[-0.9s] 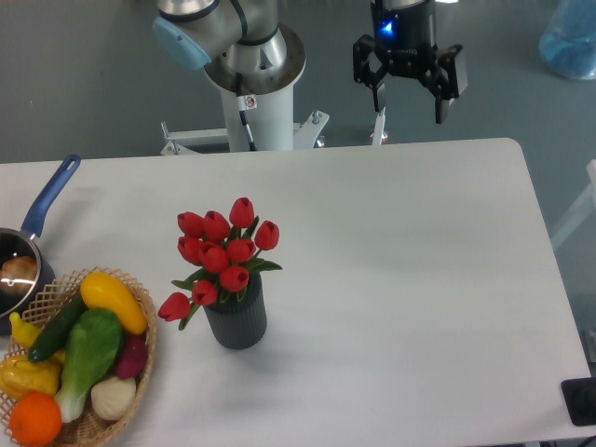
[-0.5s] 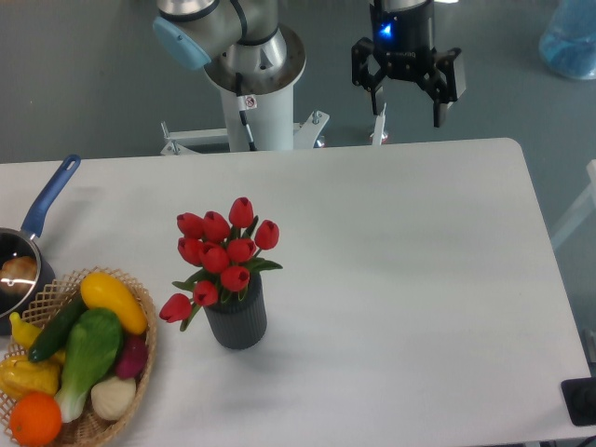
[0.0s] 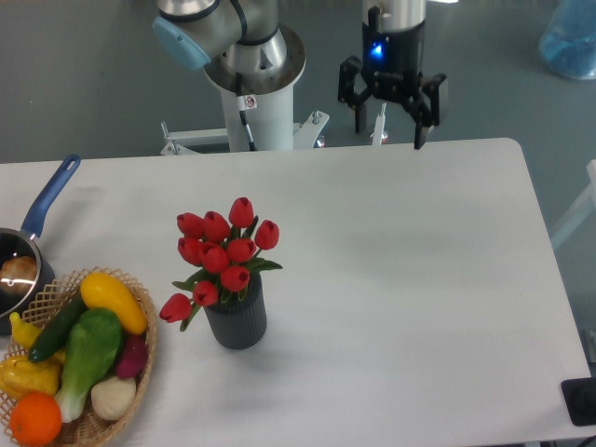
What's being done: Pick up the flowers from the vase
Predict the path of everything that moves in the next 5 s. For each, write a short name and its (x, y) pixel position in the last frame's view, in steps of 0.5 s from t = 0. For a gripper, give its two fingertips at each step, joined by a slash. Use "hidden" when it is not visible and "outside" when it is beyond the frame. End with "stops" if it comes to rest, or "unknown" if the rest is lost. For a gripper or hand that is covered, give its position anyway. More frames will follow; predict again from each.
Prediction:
gripper: (416, 144)/(362, 129) (381, 190)/(329, 167) (348, 219)/(299, 189) (314, 242)/(270, 207) (306, 250)/(265, 212) (297, 259)/(256, 220) (291, 271)/(251, 231) (277, 286)/(241, 246) (267, 292)/(231, 250) (261, 291)/(224, 248) (250, 296)/(215, 252)

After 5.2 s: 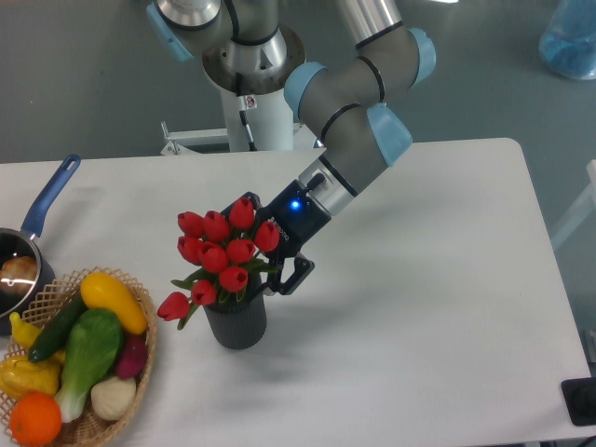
red tulip bouquet: (222, 260) (223, 263) (223, 264) (223, 260) (222, 256) (220, 247) (216, 233) (213, 212) (218, 179) (233, 148) (277, 140)
gripper: (249, 298)/(214, 253) (241, 295)/(216, 264) (239, 293)/(219, 267) (235, 290)/(220, 271) (235, 286)/(219, 266) (225, 272)/(208, 252) (220, 264)/(202, 243) (217, 250)/(197, 229) (223, 220)/(201, 198) (229, 196)/(205, 173) (270, 184)/(243, 162)

